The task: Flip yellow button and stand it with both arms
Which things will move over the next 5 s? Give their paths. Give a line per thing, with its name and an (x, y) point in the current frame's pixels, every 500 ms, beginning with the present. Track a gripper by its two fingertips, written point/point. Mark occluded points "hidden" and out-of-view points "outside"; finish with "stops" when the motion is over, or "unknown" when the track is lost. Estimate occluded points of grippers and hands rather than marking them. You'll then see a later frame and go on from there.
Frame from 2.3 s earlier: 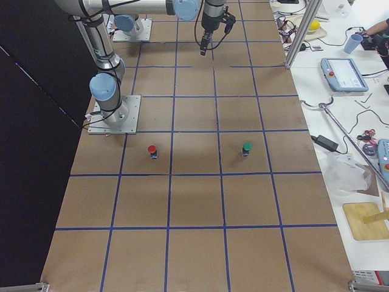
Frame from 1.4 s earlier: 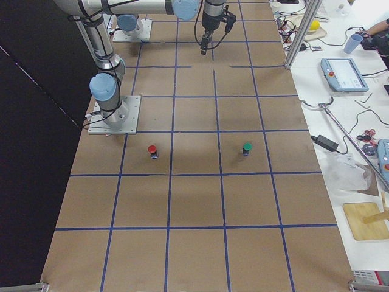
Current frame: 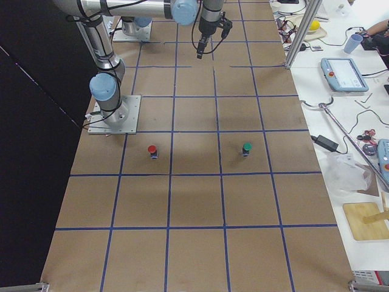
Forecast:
robot's left gripper: outside/(197, 2) outside/(196, 4) (194, 1)/(195, 7) (193, 3)/(194, 8) (194, 5)/(194, 8) (198, 4)/(198, 6) (202, 4)/(202, 5) (199, 7)/(199, 5) (202, 10)/(202, 6) (206, 9)/(206, 2) (207, 8)/(207, 1)
robot's right gripper: (205, 46)/(200, 58) (199, 46)/(194, 58) (199, 43)/(194, 55) (197, 43)/(192, 55) (197, 43)/(192, 55) (197, 43)/(192, 55) (197, 43)/(192, 55) (202, 33)/(193, 45) (209, 21)/(196, 32) (210, 10)/(195, 19) (211, 4)/(196, 12)

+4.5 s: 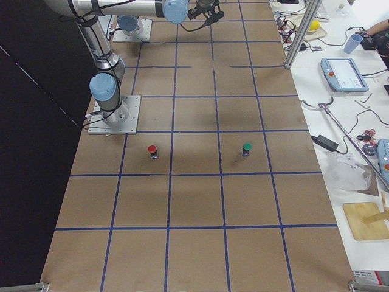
robot's left gripper: (206, 9)/(206, 2) (207, 8)/(207, 1) (208, 6)/outside (208, 6)/outside (208, 6)/outside (207, 6)/outside (207, 6)/outside (207, 7)/outside (207, 8)/outside (206, 11)/outside (208, 12)/(210, 4)
robot's right gripper: (210, 10)/(194, 19) (212, 4)/(196, 13) (218, 5)/(202, 13) (216, 4)/(200, 11) (215, 6)/(202, 12) (214, 7)/(202, 12) (211, 7)/(204, 11) (211, 7)/(204, 11) (212, 9)/(205, 13) (212, 25)/(205, 29) (203, 55)/(199, 60)

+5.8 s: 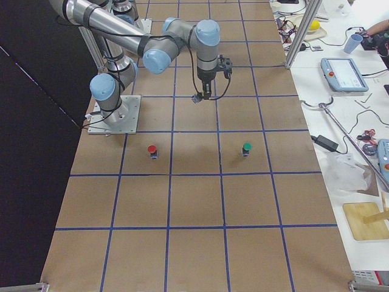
yellow push button: (199, 97) (198, 115) (198, 132) (197, 138) (197, 143) (196, 144) (196, 145) stops
robot's right gripper: (205, 93)/(206, 100) (206, 113)/(210, 118) (200, 123)/(206, 128) (198, 129)/(204, 132) (195, 137)/(201, 140) (194, 138)/(200, 142) (194, 140)/(200, 143) (192, 141)/(201, 145) (188, 140)/(202, 151) (191, 135)/(202, 149) (193, 116)/(198, 133)

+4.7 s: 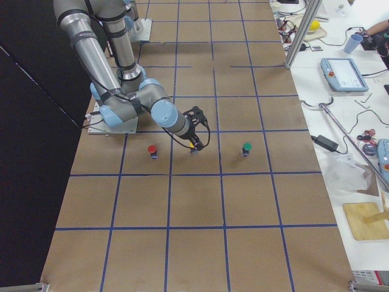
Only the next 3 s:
robot's right gripper: (192, 130)/(201, 145) (194, 108)/(196, 126) (197, 85)/(191, 102) (201, 58)/(192, 72) (197, 41)/(191, 54) (193, 39)/(189, 51) (194, 43)/(190, 54)

